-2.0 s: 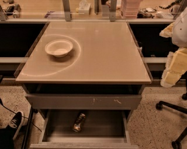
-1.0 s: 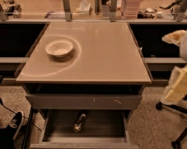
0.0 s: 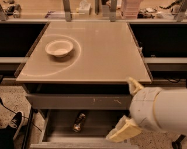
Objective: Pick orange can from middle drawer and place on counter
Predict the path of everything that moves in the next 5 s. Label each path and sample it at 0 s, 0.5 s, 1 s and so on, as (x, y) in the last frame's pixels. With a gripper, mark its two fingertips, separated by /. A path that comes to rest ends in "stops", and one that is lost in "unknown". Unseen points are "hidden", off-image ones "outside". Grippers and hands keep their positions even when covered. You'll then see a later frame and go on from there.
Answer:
gripper with yellow fingers: (128, 79)/(107, 139) (117, 91)/(97, 143) (106, 103)/(87, 146) (99, 113)/(81, 148) (99, 117)/(81, 148) (99, 120)/(81, 148) (100, 121)/(81, 148) (95, 118)/(76, 148) (88, 116)/(71, 146) (88, 115)/(71, 144) (88, 113)/(71, 141)

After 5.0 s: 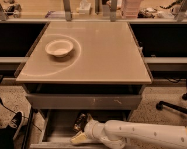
orange can: (79, 123) (79, 123) (79, 123) (80, 122) (80, 122) (80, 121) (79, 122) (79, 122) (79, 122) (81, 122) (86, 123)
gripper with yellow fingers: (88, 113)/(71, 141) (89, 113)/(72, 139) (88, 109)/(72, 134) (88, 111)/(71, 135) (87, 113)/(71, 137) (86, 113)/(70, 136) (85, 111)/(69, 134) (83, 112)/(69, 132) (82, 113)/(70, 130) (84, 113)/(71, 130) (91, 113)/(76, 132)

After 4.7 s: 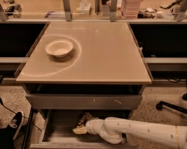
orange can: (83, 122) (88, 124) (94, 124) (99, 120) (98, 109) (88, 99) (86, 101) (86, 104) (82, 105) (79, 103) (82, 93)
gripper with yellow fingers: (86, 113)/(73, 130) (94, 114)/(77, 132) (102, 114)/(82, 133) (107, 110)/(86, 129) (105, 97)/(86, 118) (92, 86)/(75, 111) (91, 88)/(74, 113) (91, 91)/(74, 115) (87, 91)/(69, 119) (85, 87)/(65, 119) (89, 77)/(67, 110)

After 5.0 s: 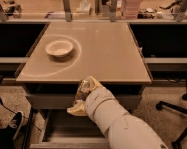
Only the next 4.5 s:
orange can: (82, 93) (84, 91) (89, 83) (91, 75) (93, 66) (94, 59) (94, 55) (89, 53) hidden hidden
gripper with yellow fingers: (89, 77)/(67, 110) (90, 75)/(69, 108) (94, 67)/(75, 100) (97, 59)/(79, 92) (98, 50)/(82, 83) (98, 44)/(84, 76) (98, 40)/(85, 70) (92, 38)/(81, 68) (95, 35)/(81, 69) (98, 30)/(81, 70)

